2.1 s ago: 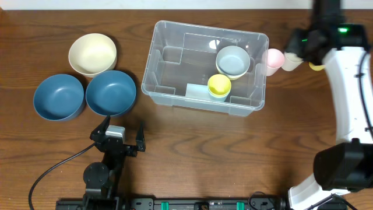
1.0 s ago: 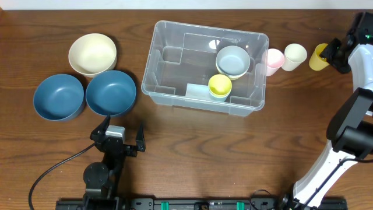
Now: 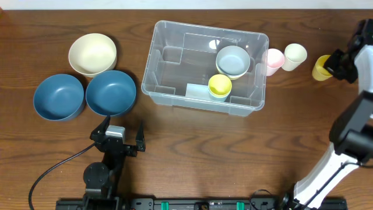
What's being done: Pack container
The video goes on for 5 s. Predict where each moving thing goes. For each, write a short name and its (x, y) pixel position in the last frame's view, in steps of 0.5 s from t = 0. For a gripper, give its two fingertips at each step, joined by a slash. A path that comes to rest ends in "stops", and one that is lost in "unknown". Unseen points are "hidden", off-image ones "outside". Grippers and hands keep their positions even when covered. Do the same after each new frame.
yellow cup: (323, 68) (289, 71) (256, 75) (223, 78) (221, 82) stops
cream cup: (294, 57) (294, 57) (294, 57) (294, 57) (294, 57) (294, 57) (294, 57) (294, 57) (293, 57) (293, 58) (300, 53)
robot's right gripper: (335, 74)/(335, 74) (331, 49)/(331, 49) (246, 59)/(246, 59) (234, 78)/(234, 78) (225, 83)/(239, 83) (247, 62)/(264, 64) (317, 47)/(331, 55) (309, 59)/(320, 65) (306, 54)/(316, 60) (300, 63)/(303, 65) (305, 67)/(305, 67)

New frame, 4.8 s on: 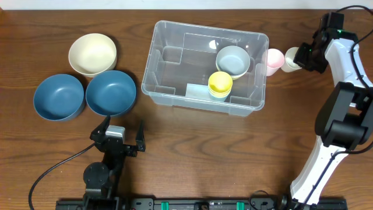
cream cup: (292, 59) (312, 43) (271, 58) (230, 74) (220, 81) stops
pink cup: (273, 62) (273, 62) hidden hidden hidden (273, 62) (273, 62) (273, 62) (274, 64) (283, 72) (289, 52)
robot's right gripper: (302, 66)/(302, 66) (323, 48)/(323, 48) (247, 60)/(247, 60) (233, 76)/(233, 76) (218, 82)/(242, 80) (250, 57)/(275, 61) (281, 55)/(302, 63) (280, 56)/(298, 65) (281, 67)/(288, 70) (291, 77)/(291, 77) (310, 53)/(310, 53)

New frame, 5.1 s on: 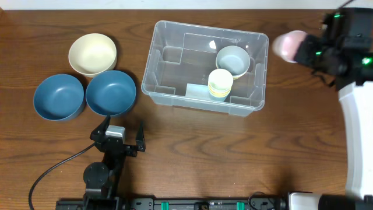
pink cup: (290, 46) (226, 62) (220, 76) stops
robot's left gripper: (110, 116)/(141, 121) (110, 116)/(141, 121) (110, 116)/(141, 121) (110, 116)/(141, 121) (110, 116)/(141, 121) (110, 116)/(141, 121) (110, 116)/(141, 121) (102, 99)/(135, 100) (107, 80)/(137, 79) (112, 77)/(133, 63) (118, 85)/(131, 74)
robot's right gripper: (299, 50)/(299, 50) (236, 65)/(236, 65) (229, 77)/(229, 77) (218, 79)/(245, 79) (283, 43)/(318, 54) (313, 42)/(348, 58) (314, 38)/(349, 54) stops

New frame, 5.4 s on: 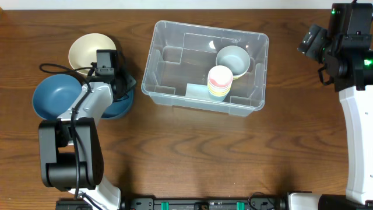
blue bowl: (108, 96) (104, 85) (99, 73) (135, 51) (167, 42) (177, 54) (184, 61) (191, 68) (190, 70) stops
robot's left gripper: (123, 84)/(129, 80) (125, 77)/(126, 76) (113, 57)/(113, 57) (160, 44)/(161, 44) (192, 57)/(193, 58) (198, 65)/(198, 65) (196, 70)/(207, 77) (185, 63)/(201, 71) (167, 76)/(182, 83) (161, 78)/(176, 83) (132, 46)/(159, 51)

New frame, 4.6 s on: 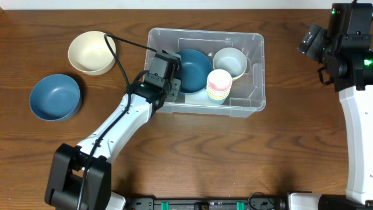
blue bowl: (55, 97) (55, 97) (55, 97) (55, 97) (52, 100) (51, 102) (51, 102) (52, 101) (60, 89) (94, 42) (164, 48)
robot's left gripper: (161, 76)/(176, 82) (109, 44)/(142, 47) (51, 70)/(82, 62) (58, 88)/(87, 83) (69, 92)/(76, 90) (73, 92)/(74, 92) (73, 90)/(74, 90) (75, 93)/(76, 93) (75, 80)/(76, 80) (130, 42)/(131, 42) (197, 62)/(198, 62)

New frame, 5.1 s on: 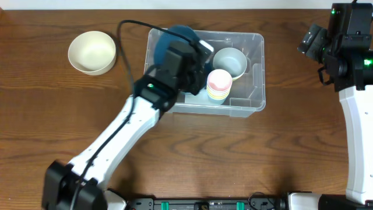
blue bowl: (178, 49) (183, 61) (186, 69) stops
cream bowl: (92, 53) (92, 53) (92, 53) (92, 53) (92, 53) (92, 53) (92, 53) (92, 55) (85, 56) (81, 37) (126, 27)
robot's left gripper: (201, 66)/(202, 66) (202, 76)/(203, 76) (200, 66)/(207, 72) (133, 24)/(149, 29) (103, 35)/(119, 36) (111, 50)/(126, 52) (107, 53)/(118, 54) (110, 57)/(118, 58) (114, 60)/(114, 60) (100, 27)/(101, 27) (177, 38)/(178, 39)

